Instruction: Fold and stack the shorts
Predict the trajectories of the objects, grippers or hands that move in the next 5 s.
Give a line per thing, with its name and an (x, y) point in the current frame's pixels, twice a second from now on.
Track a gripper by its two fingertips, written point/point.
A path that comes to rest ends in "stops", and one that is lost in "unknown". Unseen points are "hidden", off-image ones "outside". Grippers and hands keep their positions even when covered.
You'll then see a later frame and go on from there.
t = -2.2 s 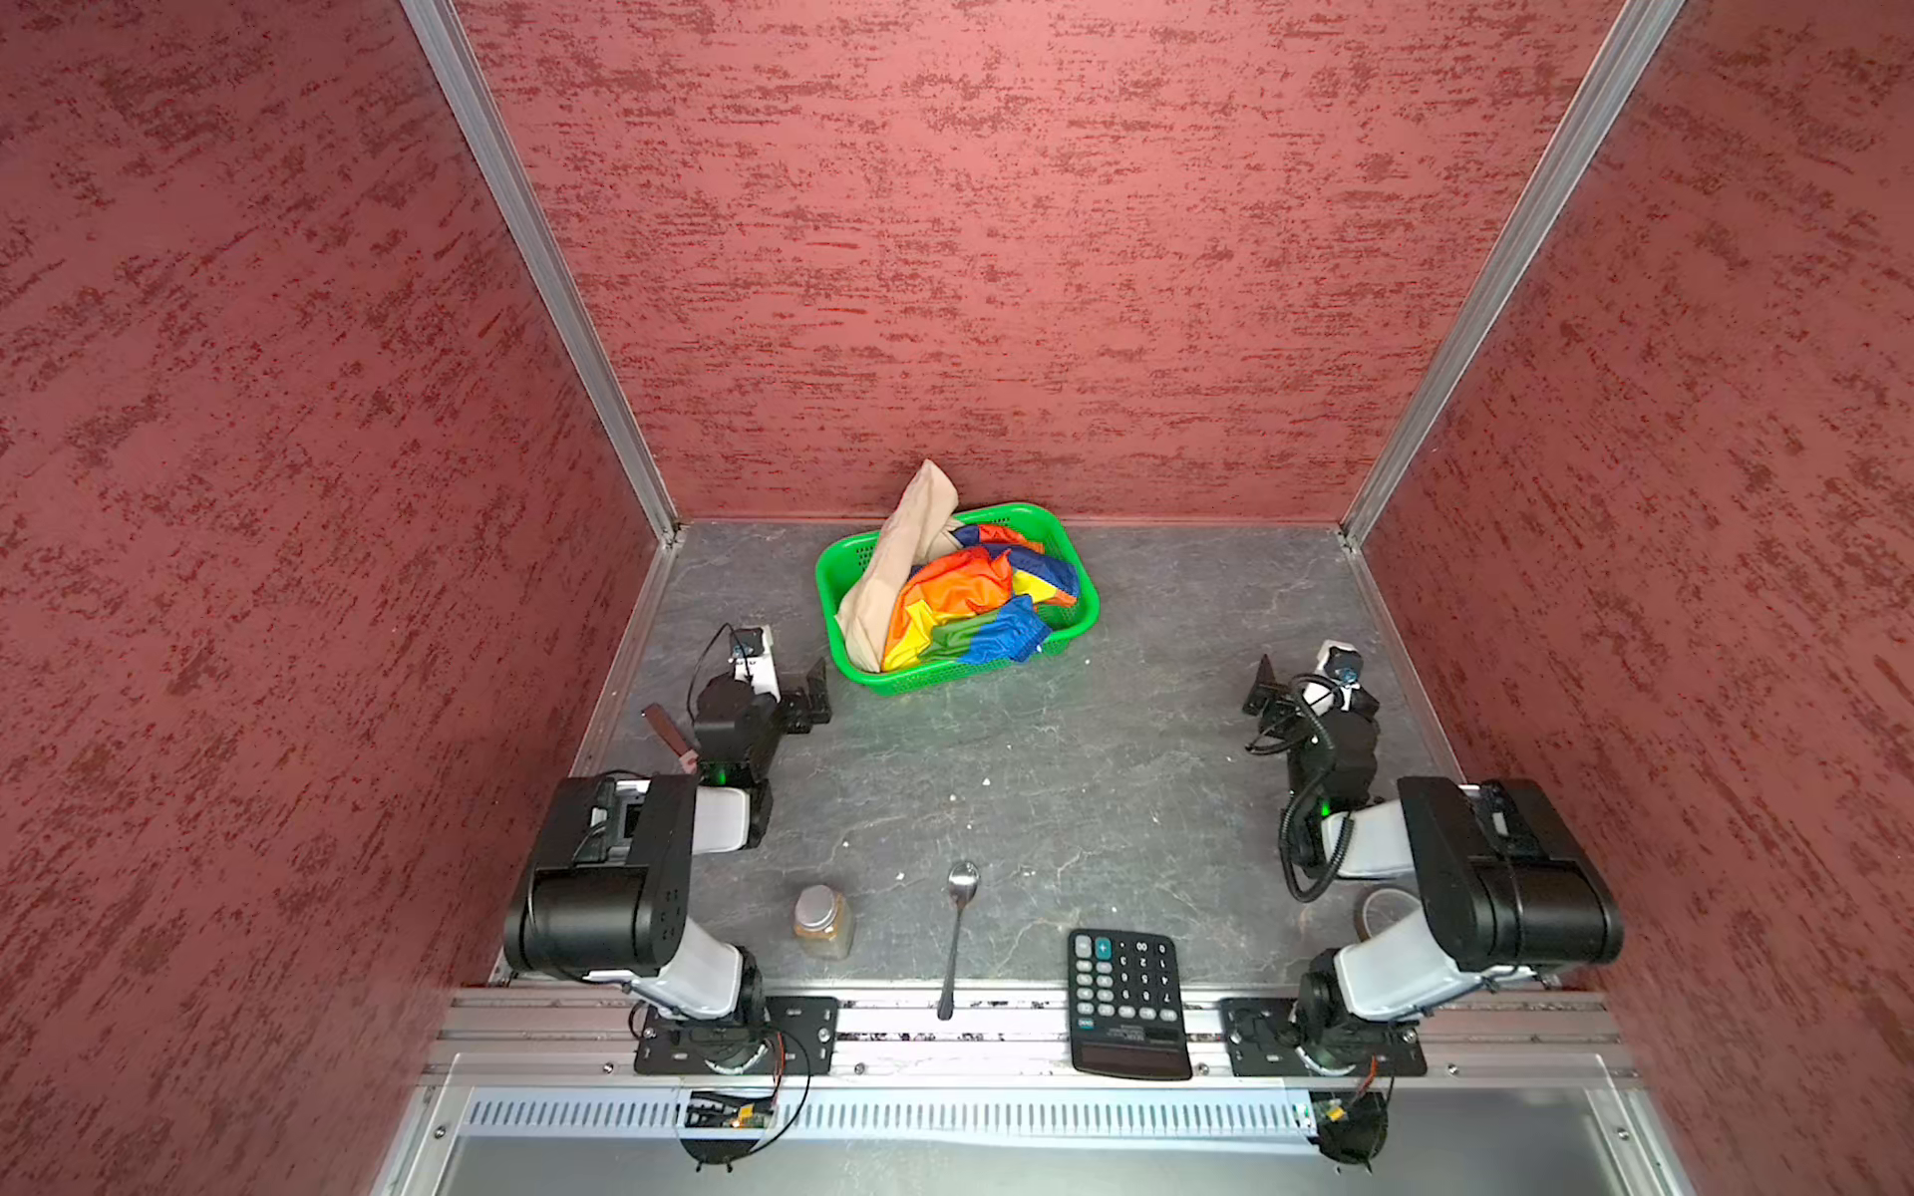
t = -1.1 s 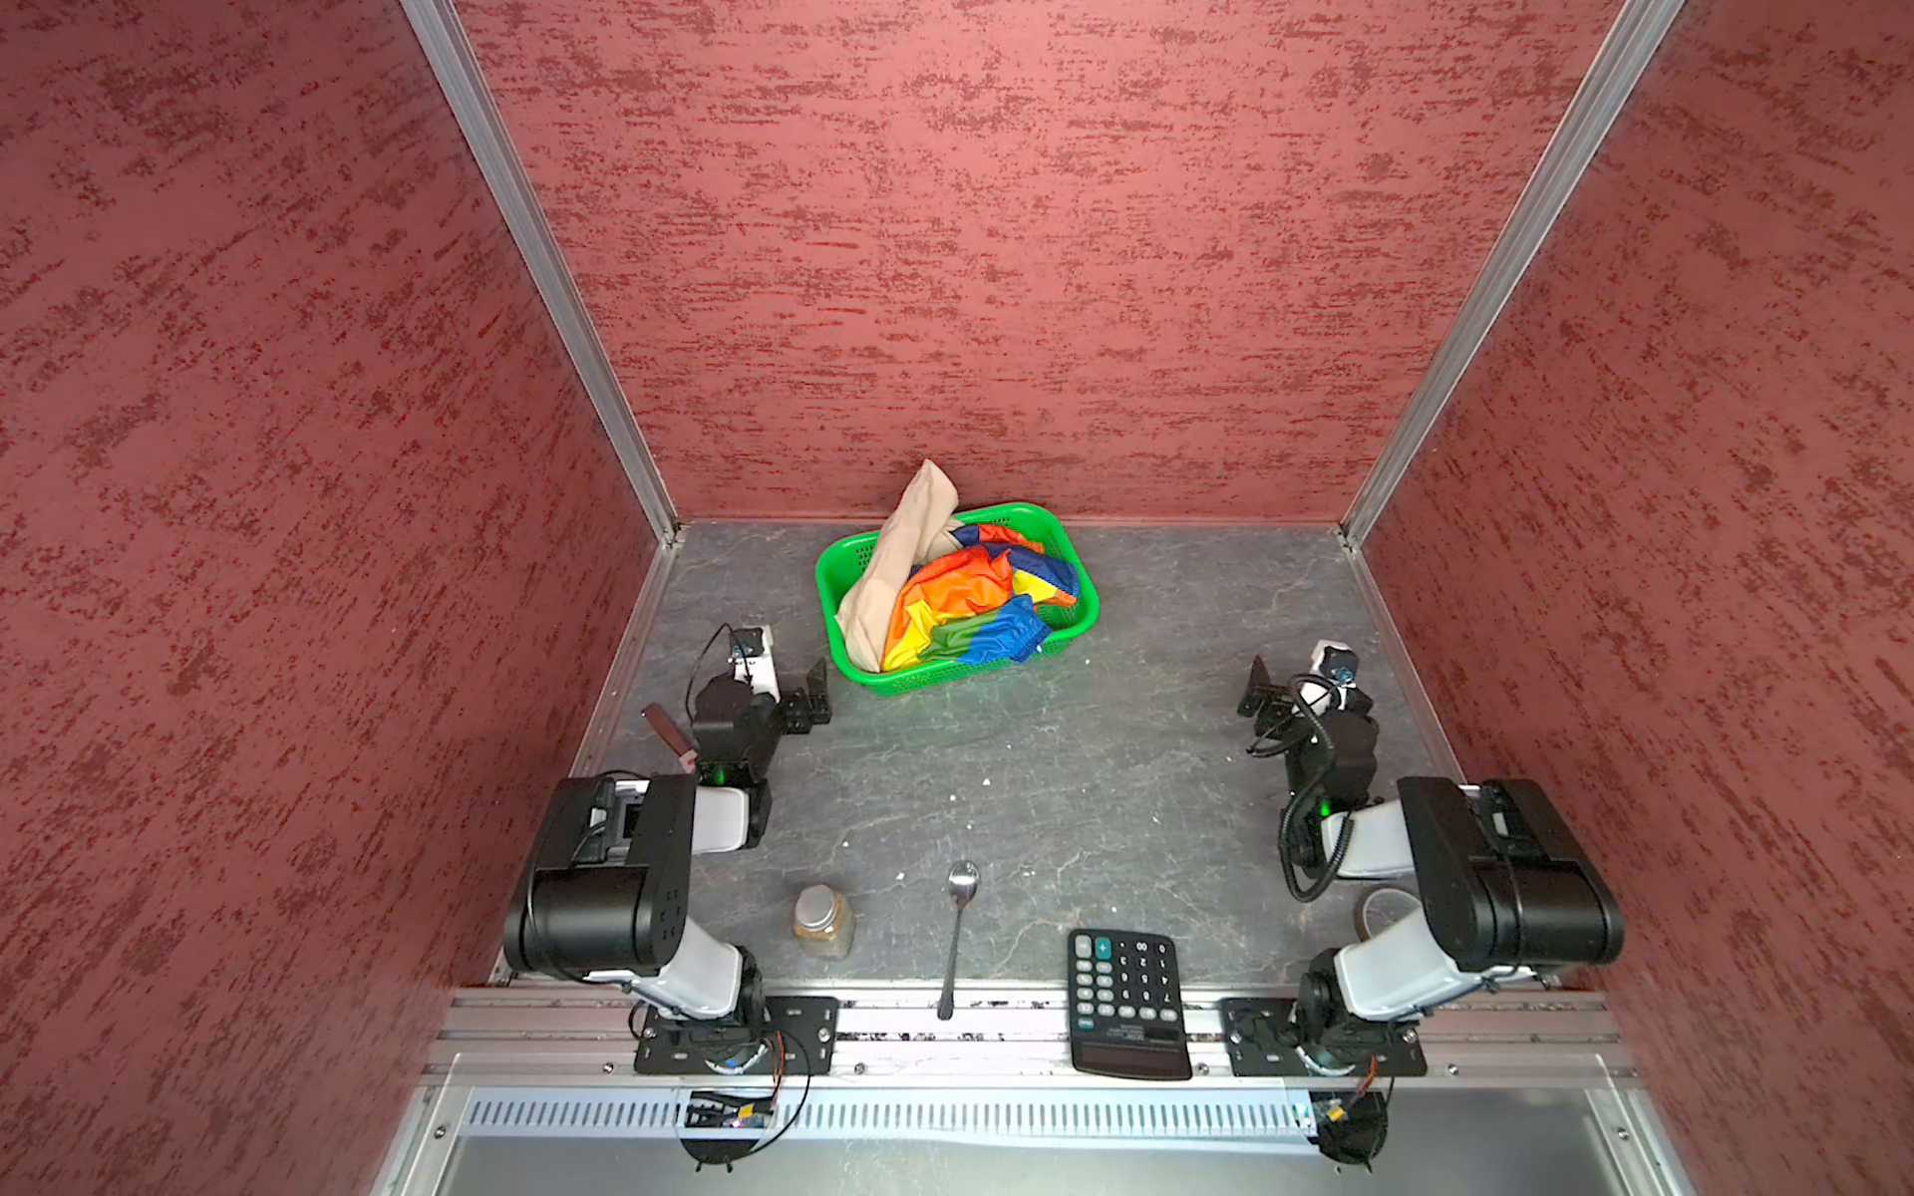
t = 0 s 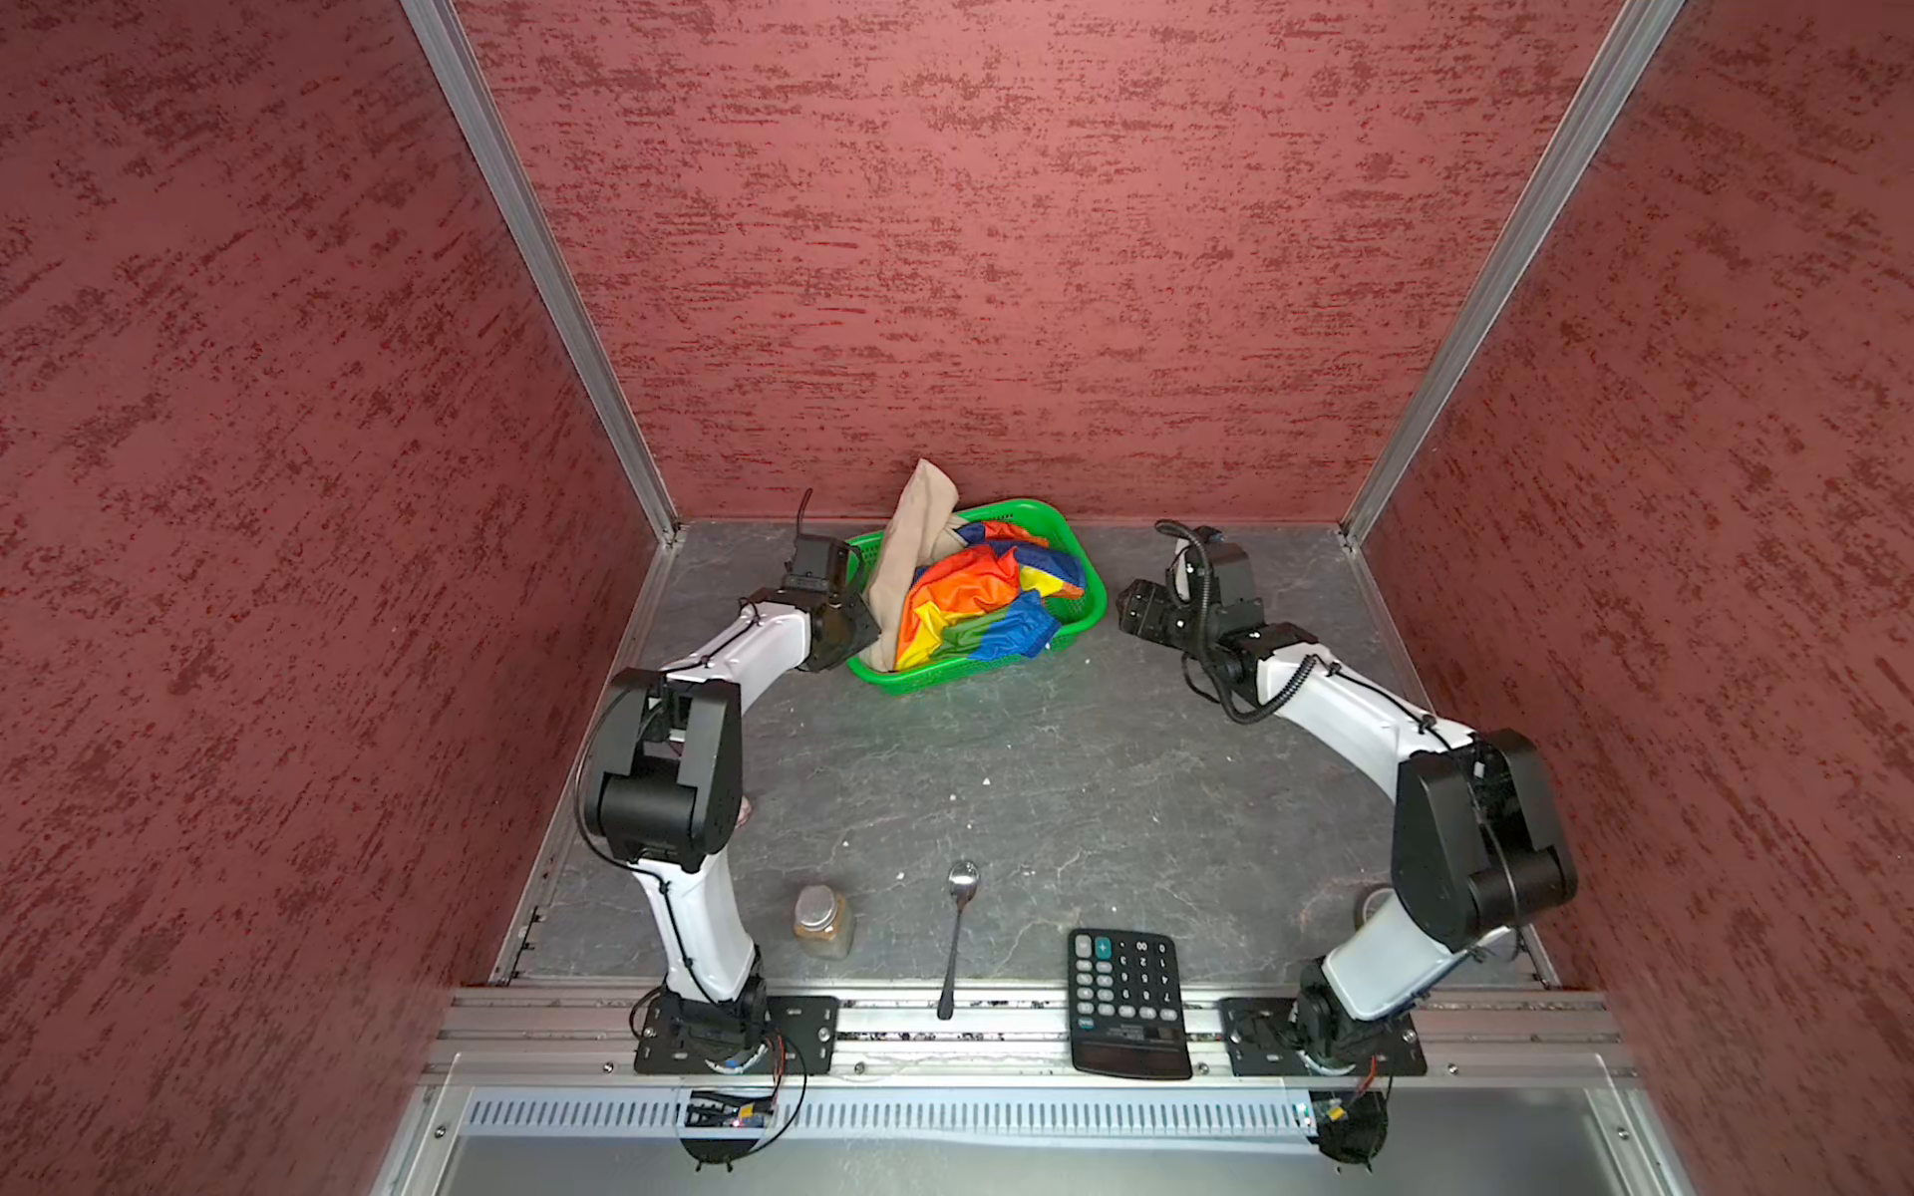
green plastic basket: (972, 595) (1066, 613) (1187, 652) (1186, 649) (1208, 649) (1244, 640) (1244, 628) (1244, 628) (1257, 624) (1265, 622) (1280, 623)
rainbow striped shorts: (987, 595) (1083, 610) (1208, 649) (1207, 644) (1228, 642) (1266, 631) (1271, 619) (1271, 619) (1284, 615) (1292, 613) (1321, 539)
beige shorts: (909, 559) (1001, 583) (1130, 628) (1129, 629) (1155, 634) (1203, 633) (1216, 624) (1219, 625) (1233, 623) (1239, 624) (1265, 609)
robot's left gripper: (847, 644)/(866, 632) (983, 699)/(1012, 684) (1103, 740)/(1154, 718) (1020, 604)/(1059, 587) (1056, 670)/(1084, 662) (1199, 748)/(1253, 740) (1162, 736)/(1215, 728) (1123, 680)/(1167, 666) (1219, 739)/(1267, 731) (1165, 720)/(1212, 709) (1176, 701)/(1195, 696)
robot's right gripper: (1119, 599)/(1167, 614) (1120, 606)/(1169, 633) (1173, 602)/(1224, 635) (1234, 603)/(1295, 640) (1257, 667)/(1301, 714) (1302, 580)/(1348, 629) (1330, 566)/(1391, 611) (1236, 590)/(1300, 617) (1291, 511)/(1314, 524) (1274, 556)/(1338, 587) (1337, 533)/(1339, 534)

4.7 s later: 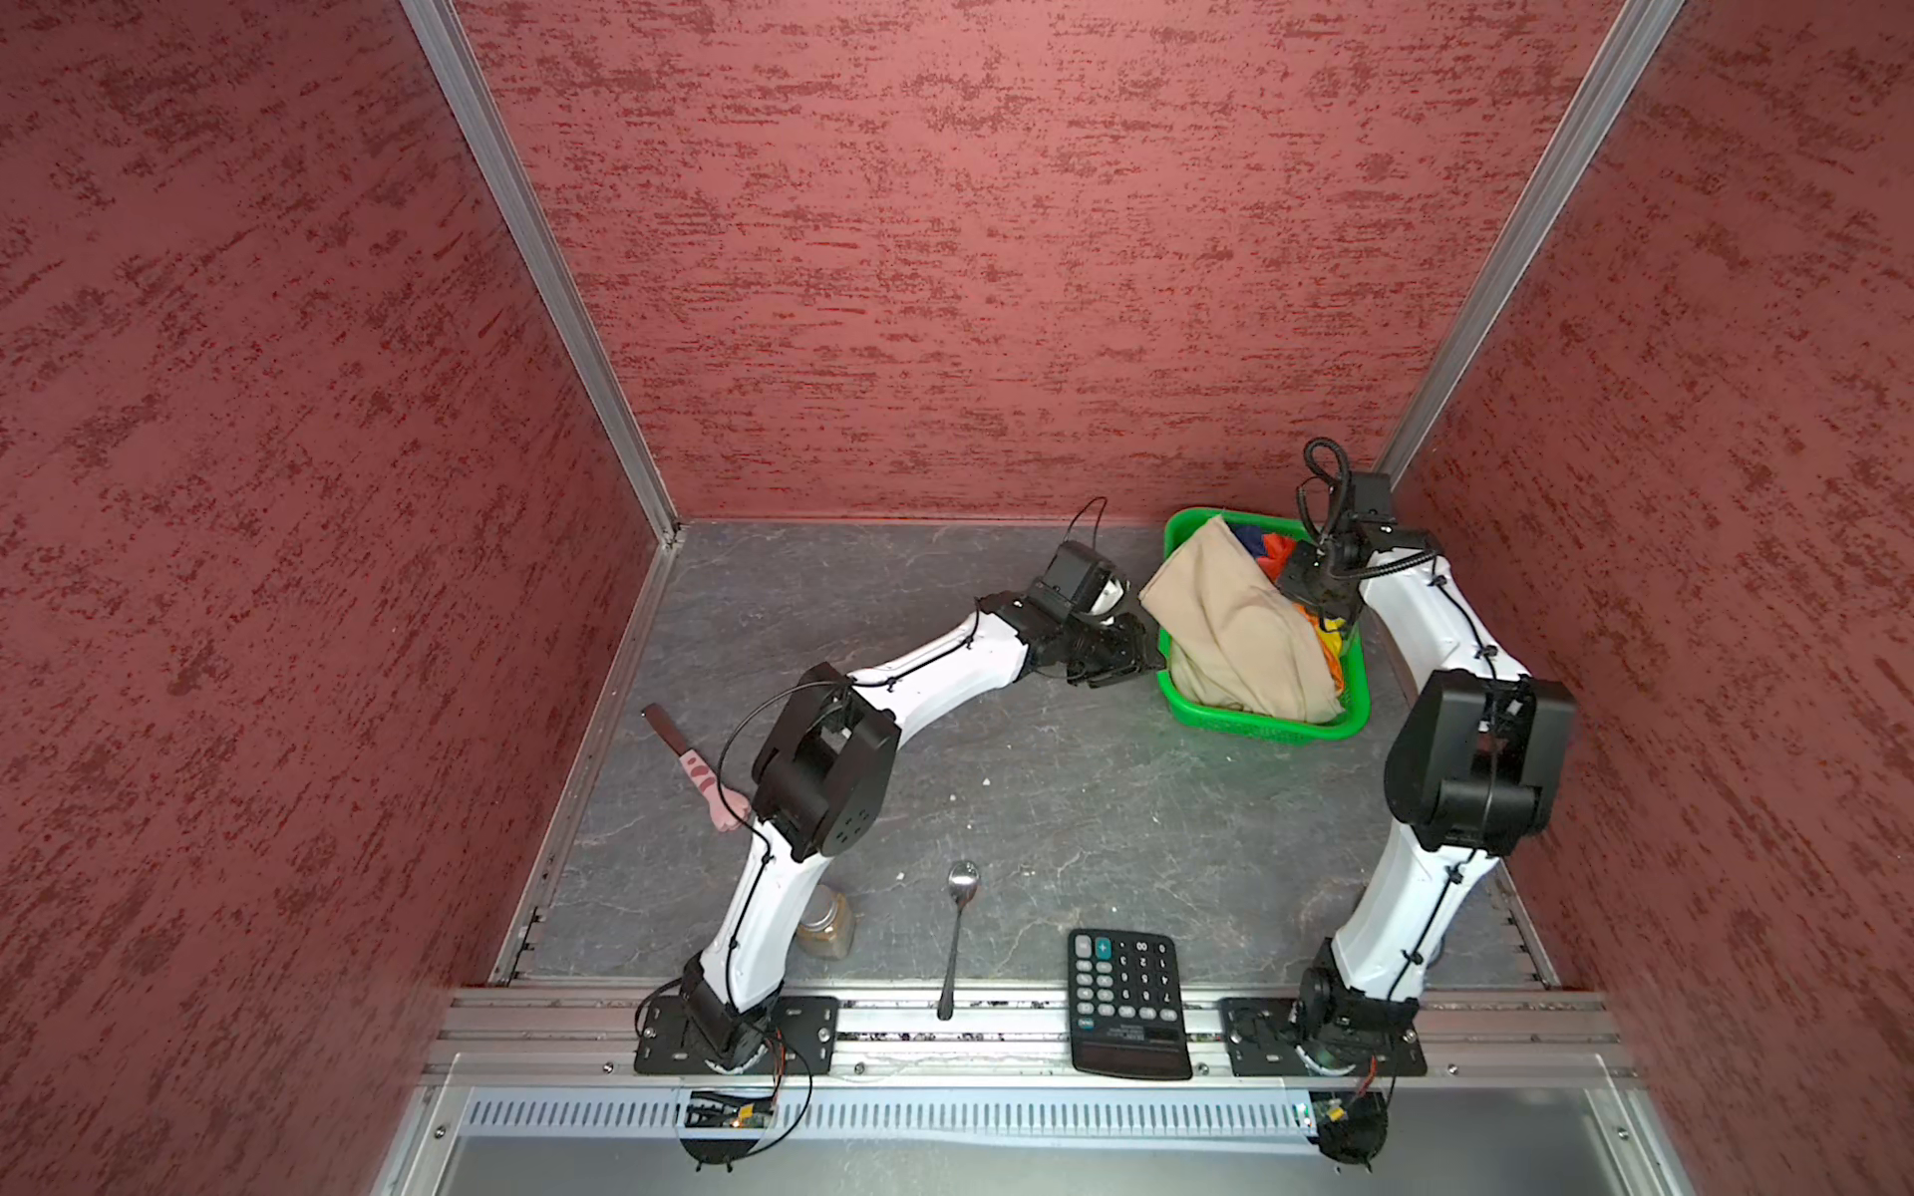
green plastic basket: (1265, 622) (1290, 624) stops
rainbow striped shorts: (1292, 613) (1340, 489) (1365, 438) (1343, 532) (1337, 366) (1174, 401) (1065, 490) (969, 624) (924, 745) stops
beige shorts: (1238, 625) (1283, 598) (1311, 604) (1307, 676) (1291, 647) stops
robot's left gripper: (1144, 674)/(1169, 667) (1199, 704)/(1220, 699) (1227, 717)/(1251, 712) (1209, 715)/(1235, 710) (1181, 699)/(1225, 687) (1050, 595)/(1099, 563) (848, 628)/(890, 579) (736, 648)/(774, 584) (735, 626)/(780, 566) (871, 585)/(934, 560) (870, 627)/(931, 602)
robot's right gripper: (1294, 587)/(1314, 597) (1381, 465)/(1384, 466) (1495, 372)/(1498, 373) (1426, 422)/(1428, 423) (1434, 217)/(1436, 218) (1258, 181)/(1259, 180) (1131, 243)/(1132, 243) (888, 522)/(890, 521) (931, 637)/(986, 613) (1027, 652)/(1082, 647) (1035, 686)/(1048, 686)

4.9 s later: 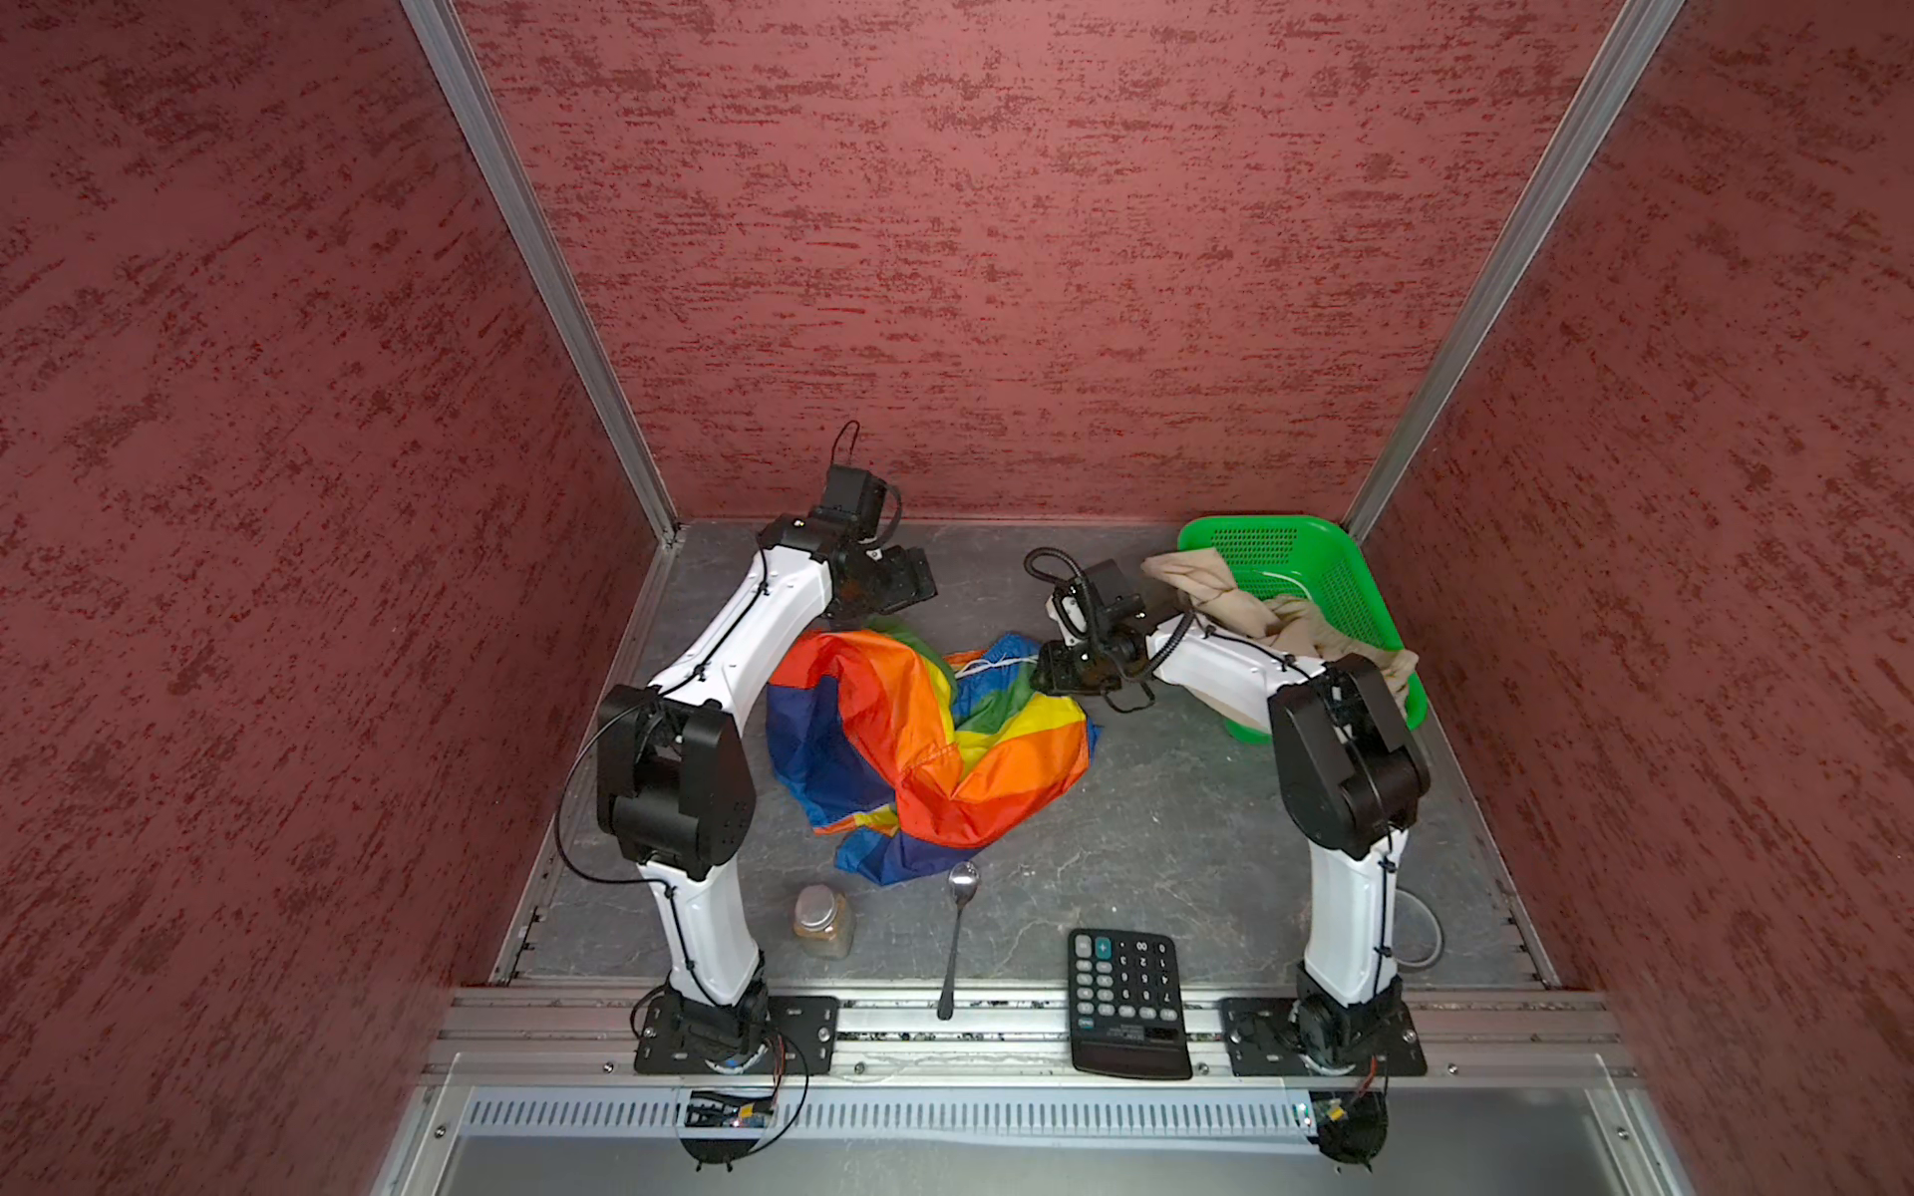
rainbow striped shorts: (924, 745) (933, 709) (938, 709) (943, 705) (950, 687) (988, 667) (1021, 656) (1035, 659) (1041, 661) (1041, 661) (1033, 645)
robot's left gripper: (869, 615)/(930, 591) (878, 669)/(930, 646) (896, 689)/(934, 668) (841, 635)/(885, 598) (833, 661)/(877, 625) (829, 688)/(873, 649) (899, 695)/(951, 663) (907, 674)/(952, 642) (923, 713)/(963, 682) (915, 727)/(959, 693) (945, 710)/(947, 708)
robot's right gripper: (1031, 684)/(1058, 683) (1011, 568)/(1012, 568) (979, 526)/(1027, 526) (947, 675)/(1010, 637) (866, 823)/(903, 773) (1031, 716)/(1033, 715) (1110, 720)/(1112, 720) (1157, 740)/(1158, 740) stops

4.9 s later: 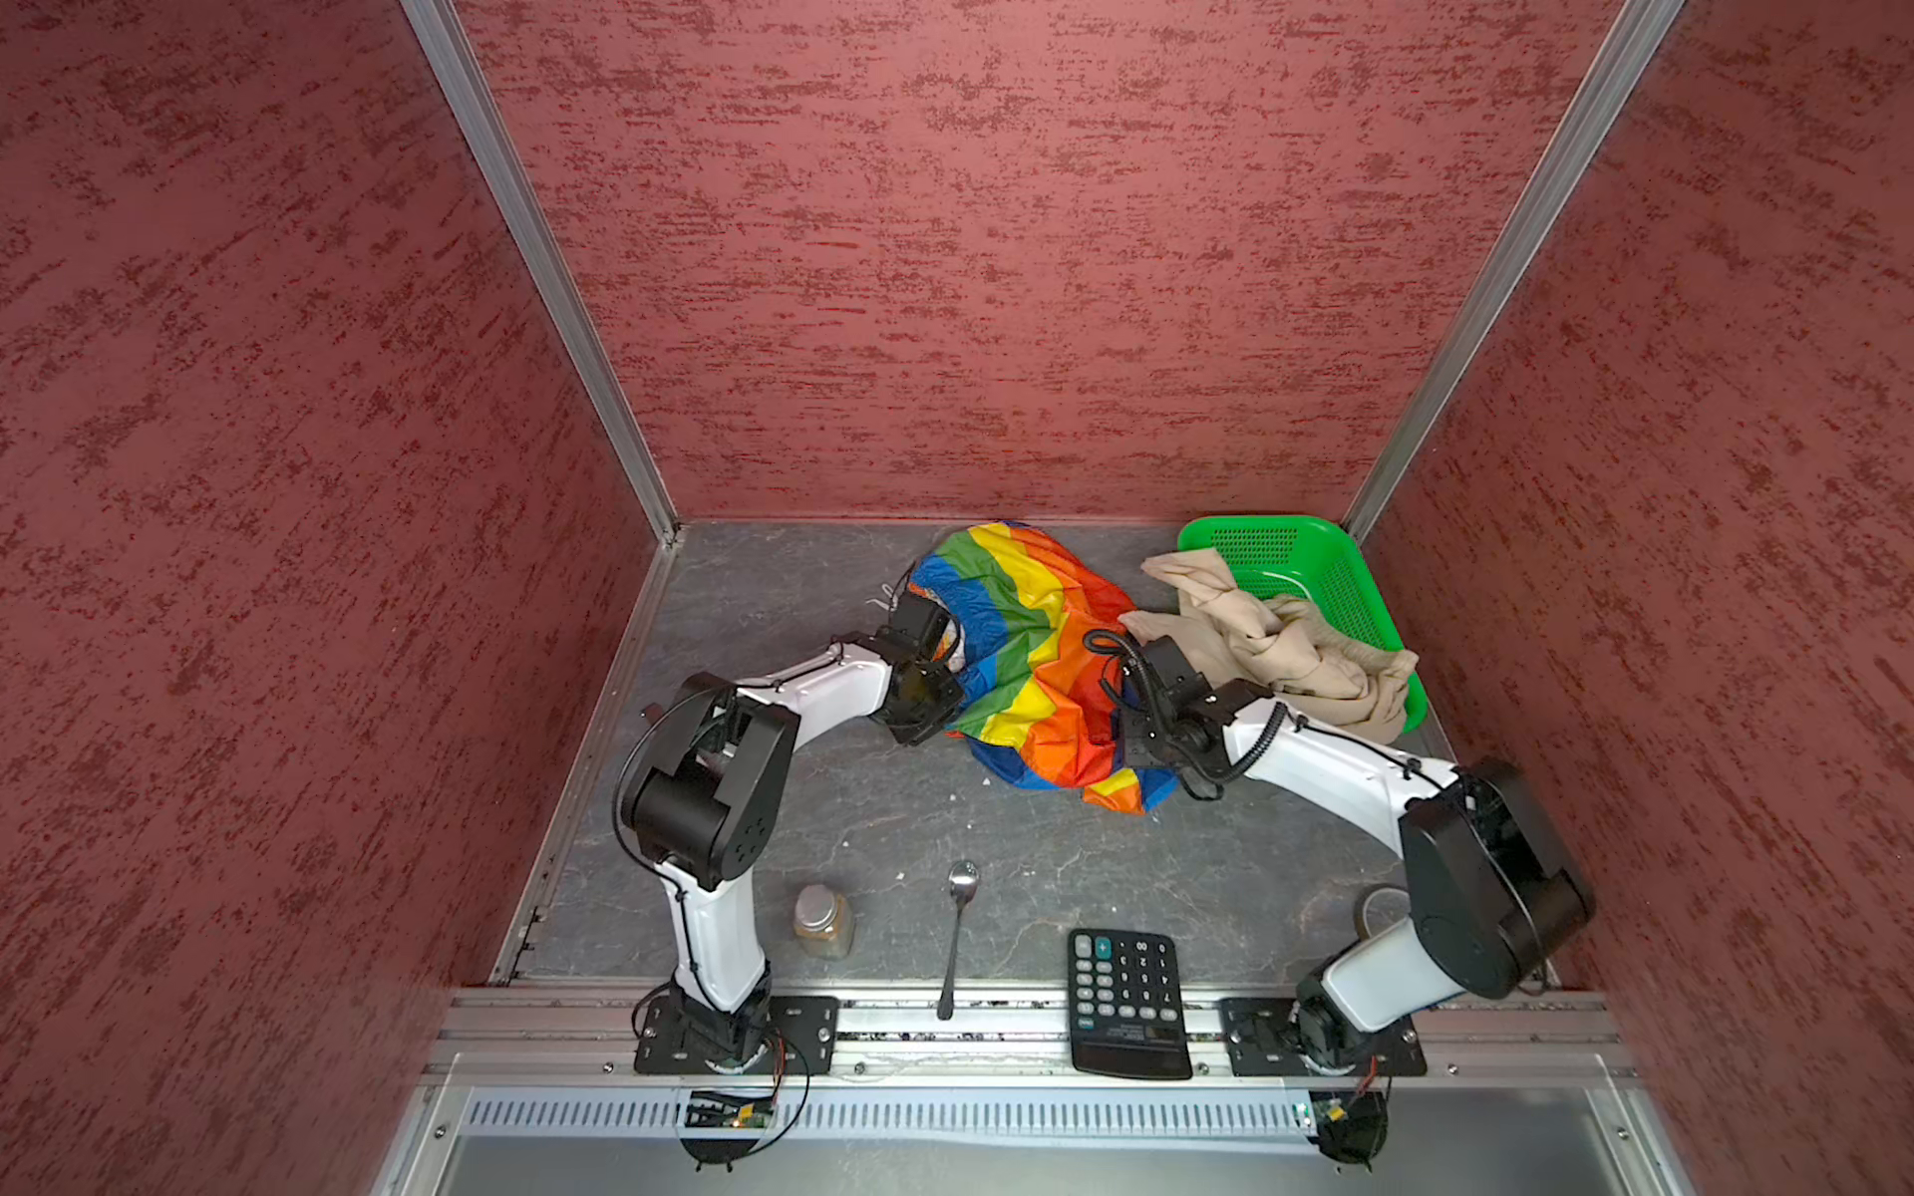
rainbow striped shorts: (1041, 661) (1001, 580) (971, 554) (967, 655) (957, 658) (957, 657) (957, 655) (959, 618) (961, 512) (979, 507) (1002, 621)
robot's left gripper: (947, 722)/(951, 719) (878, 518)/(880, 516) (845, 486)/(848, 484) (830, 660)/(832, 658) (817, 666)/(819, 664) (816, 666)/(818, 665) (817, 668)/(819, 666) (815, 663)/(817, 661) (790, 435)/(791, 433) (810, 418)/(812, 416) (878, 774)/(880, 772)
robot's right gripper: (1144, 744)/(1146, 744) (1166, 587)/(1167, 588) (1164, 514)/(1166, 514) (1069, 653)/(1077, 653) (1074, 684)/(1119, 691) (1046, 716)/(1072, 738) (1058, 691)/(1076, 712) (1057, 671)/(1058, 672) (1157, 347)/(1157, 348) (1189, 405)/(1190, 406) (1185, 682)/(1186, 683)

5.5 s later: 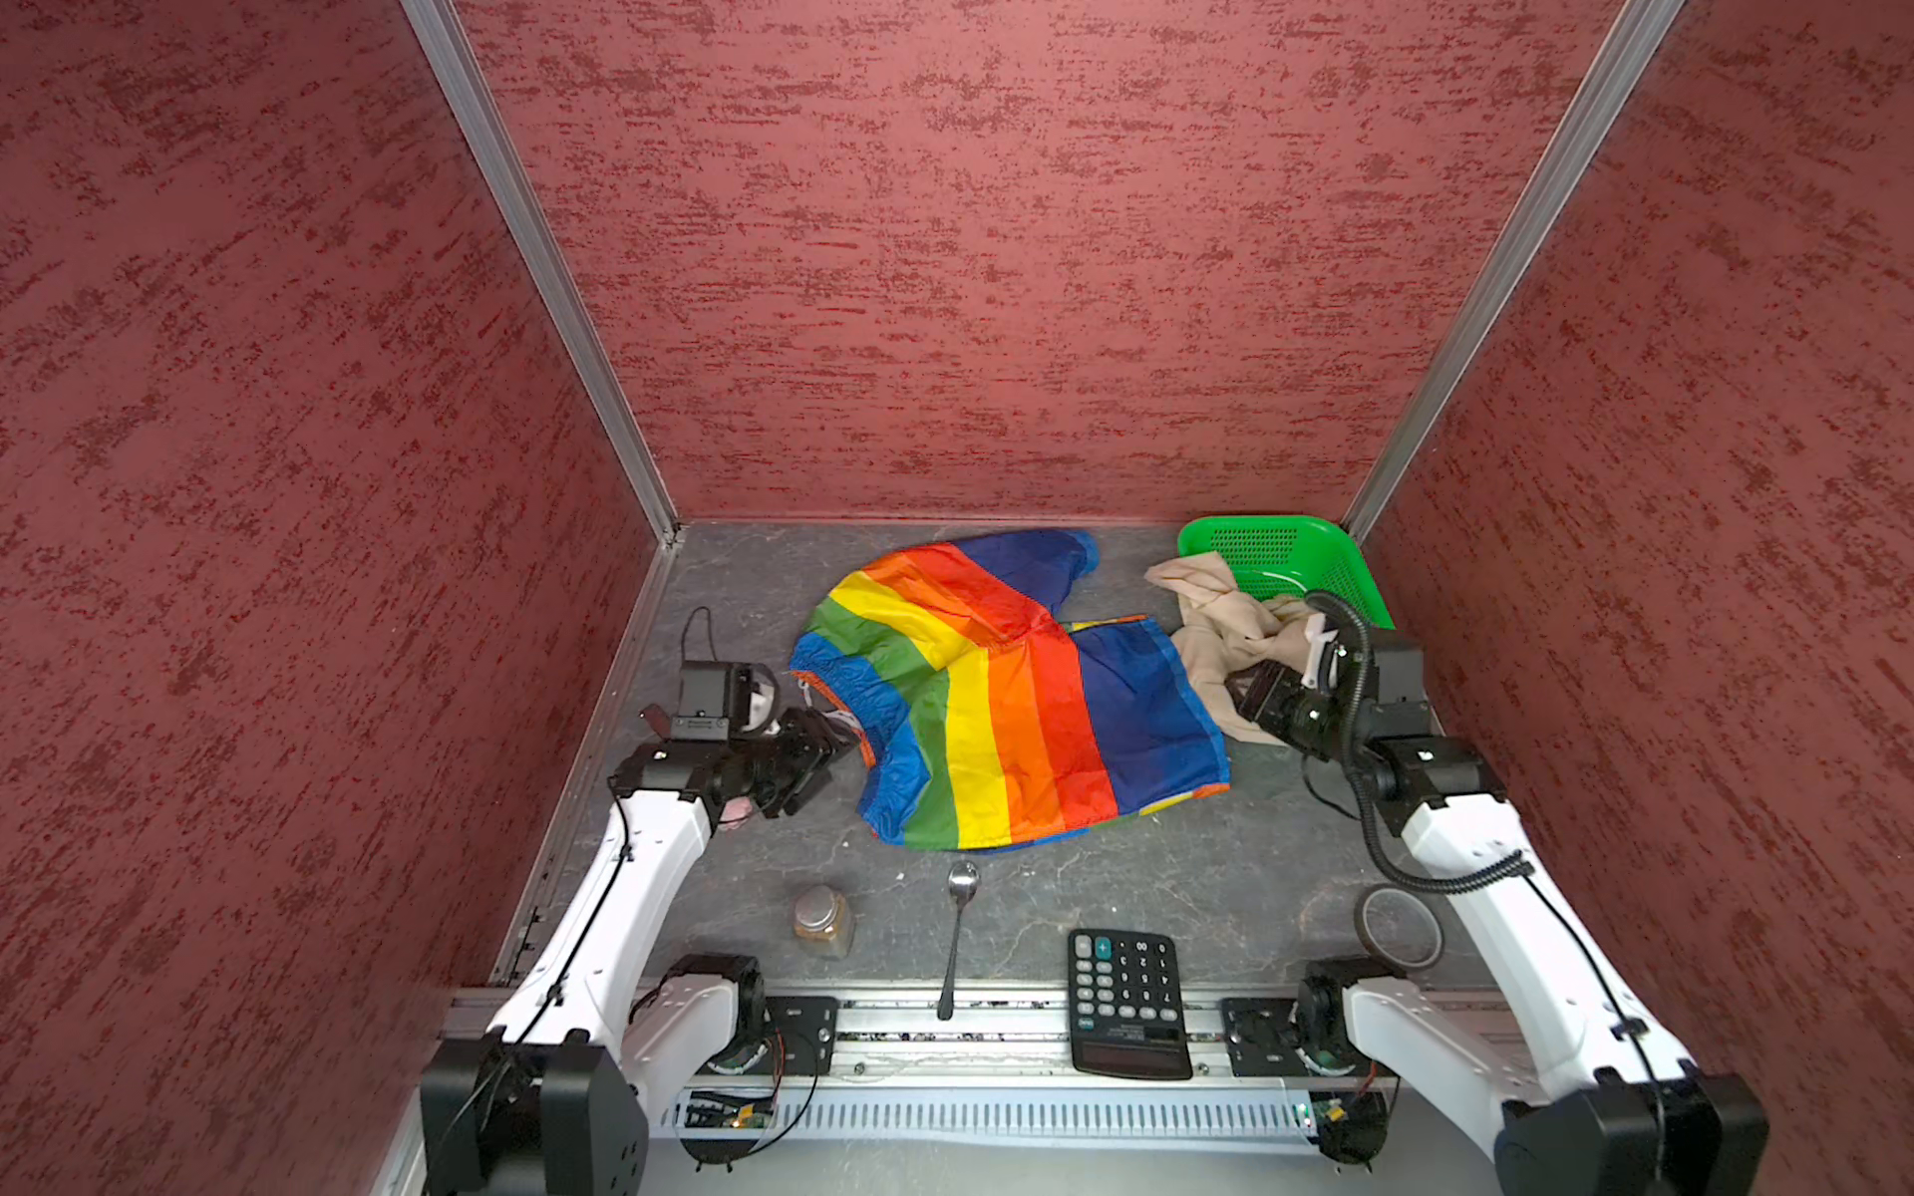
rainbow striped shorts: (1002, 694) (1002, 694) (1003, 692) (994, 701) (971, 703) (958, 698) (954, 698) (956, 688) (951, 695) (942, 716) (942, 718)
robot's left gripper: (832, 775)/(858, 741) (778, 698)/(809, 658) (800, 677)/(828, 645) (809, 637)/(810, 636) (837, 560)/(838, 559) (832, 541)/(833, 540) (841, 544)/(842, 543) (843, 528)/(845, 527) (804, 580)/(805, 579) (802, 591)/(803, 590) (801, 598)/(802, 597)
robot's right gripper: (1223, 680)/(1257, 699) (1096, 591)/(1141, 595) (1014, 561)/(1058, 559) (1017, 625)/(1042, 624) (1006, 666)/(1036, 667) (1089, 495)/(1134, 505) (1051, 576)/(1092, 585) (1071, 546)/(1072, 547) (1034, 728)/(1042, 726) (1035, 754)/(1079, 744) (1063, 629)/(1083, 633)

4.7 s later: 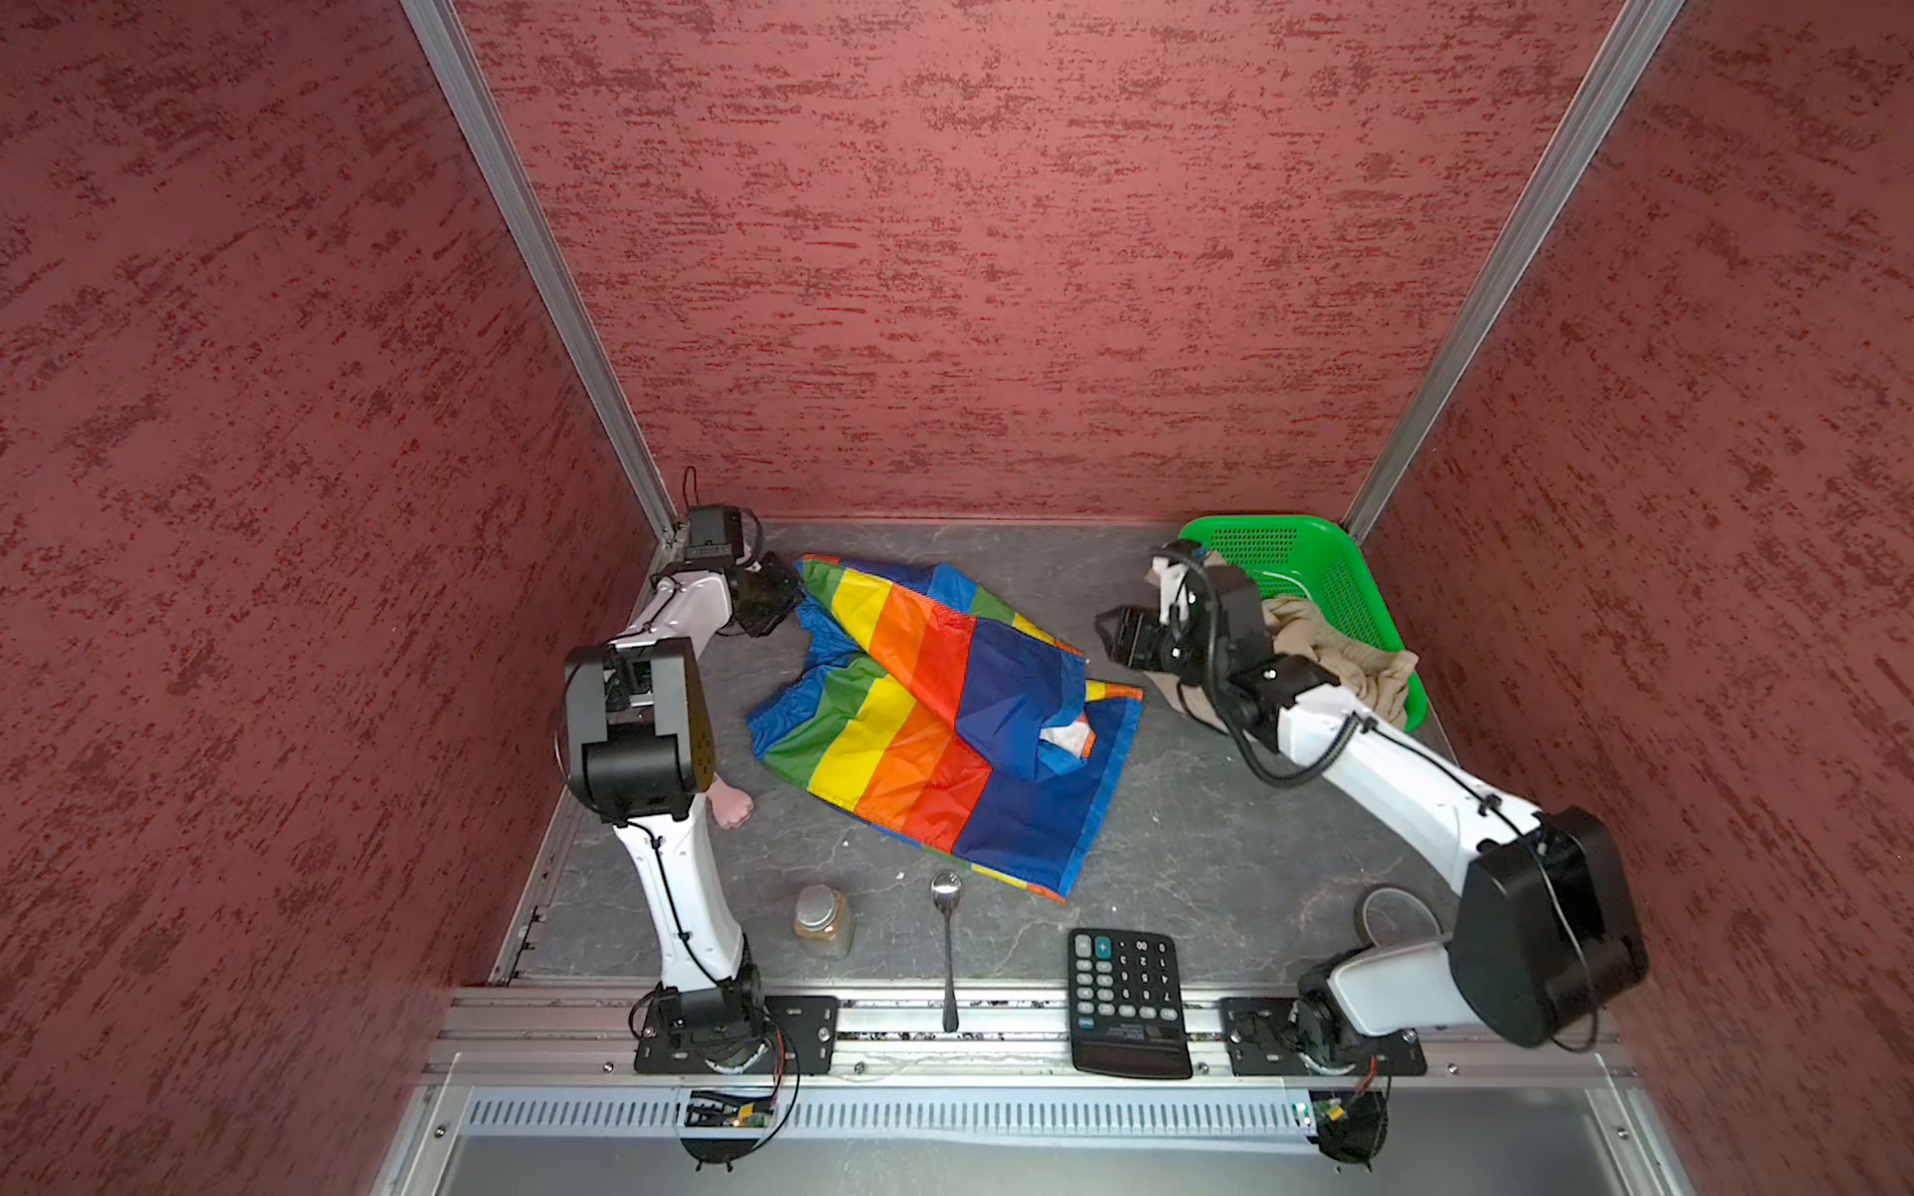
rainbow striped shorts: (942, 718) (942, 718) (942, 718) (942, 688) (974, 652) (986, 633) (974, 640) (971, 651) (969, 661) stops
robot's left gripper: (801, 597)/(802, 596) (801, 598)/(801, 597) (801, 604)/(802, 603) (804, 549)/(805, 548) (834, 537)/(835, 536) (828, 518)/(829, 517) (832, 537)/(843, 526) (781, 538)/(814, 496) (814, 623)/(840, 598) (811, 660)/(818, 652) (806, 664)/(811, 659)
robot's right gripper: (1090, 627)/(1129, 631) (1057, 666)/(1081, 674) (1052, 654)/(1080, 669) (1087, 576)/(1088, 577) (1167, 419)/(1169, 420) (1173, 439)/(1175, 440) (1115, 442)/(1130, 448) (1105, 451)/(1148, 468) (1131, 483)/(1136, 485) (1094, 568)/(1125, 575) (1081, 577)/(1112, 586)

